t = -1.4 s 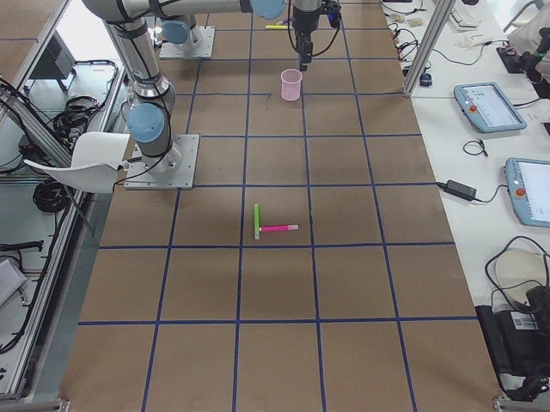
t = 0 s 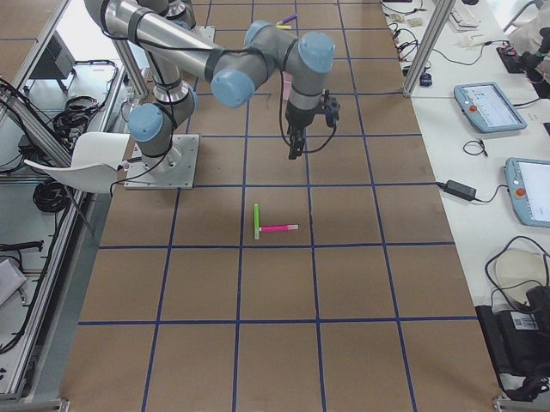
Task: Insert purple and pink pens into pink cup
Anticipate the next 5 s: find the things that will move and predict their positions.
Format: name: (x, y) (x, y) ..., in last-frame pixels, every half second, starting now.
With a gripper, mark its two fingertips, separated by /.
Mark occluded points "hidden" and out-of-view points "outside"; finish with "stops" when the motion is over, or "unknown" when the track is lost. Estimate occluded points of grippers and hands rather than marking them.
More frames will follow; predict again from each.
pink pen: (278, 227) (278, 227) (278, 227) (278, 227) (278, 227) (278, 228) (281, 214) (288, 169) (295, 123) (285, 90) (272, 58)
robot's left gripper: outside outside outside outside outside outside outside (291, 2)/(301, 9) (290, 9)/(299, 15) (290, 14)/(296, 19) (291, 16)/(293, 18)
robot's right gripper: (289, 142)/(290, 165) (268, 195)/(268, 218) (268, 208)/(270, 230) (268, 213)/(270, 234) (266, 219)/(267, 236) (263, 227)/(263, 233) (263, 225)/(263, 229) (274, 185)/(274, 189) (277, 124)/(277, 127) (264, 67)/(263, 70) (258, 41)/(255, 44)

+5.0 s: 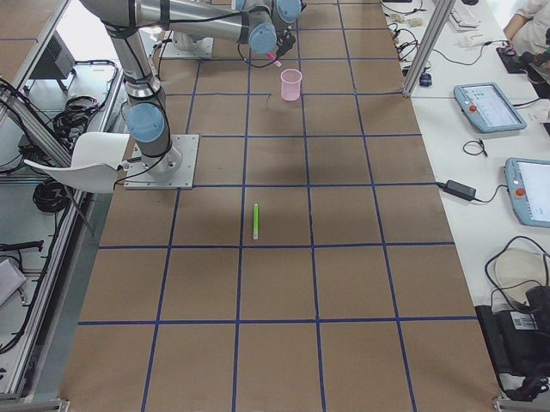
pink pen: (272, 58) hidden hidden hidden hidden hidden hidden (289, 81) stops
robot's left gripper: (291, 16)/(293, 18) (295, 3)/(297, 5) outside outside outside outside (329, 2)/(331, 3) (318, 28)/(320, 30) (312, 42)/(314, 44) (311, 49)/(313, 51) (307, 60)/(310, 61)
robot's right gripper: (258, 41)/(255, 44) (272, 41)/(269, 44) (283, 43)/(279, 45) (284, 48)/(281, 50) (285, 52)/(281, 55) (294, 55)/(282, 64) (301, 65)/(290, 82) (303, 82)/(297, 102) (304, 73)/(304, 91) stops

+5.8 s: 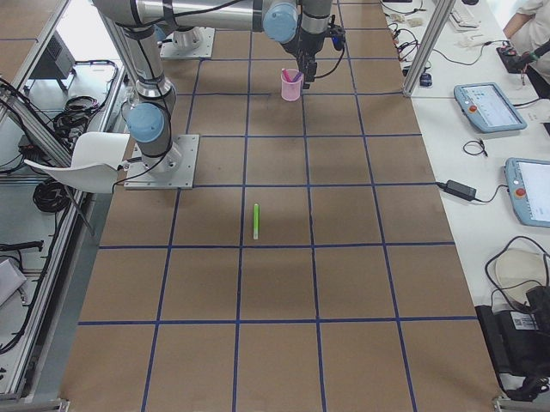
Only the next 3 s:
robot's left gripper: (301, 60)/(309, 66) (300, 52)/(312, 62) (310, 31)/(318, 44) (310, 2)/(315, 14) outside/(299, 0) outside outside
robot's right gripper: (301, 71)/(305, 88) (302, 67)/(306, 84) (311, 58)/(314, 75) (306, 57)/(309, 74) (300, 56)/(302, 74) stops

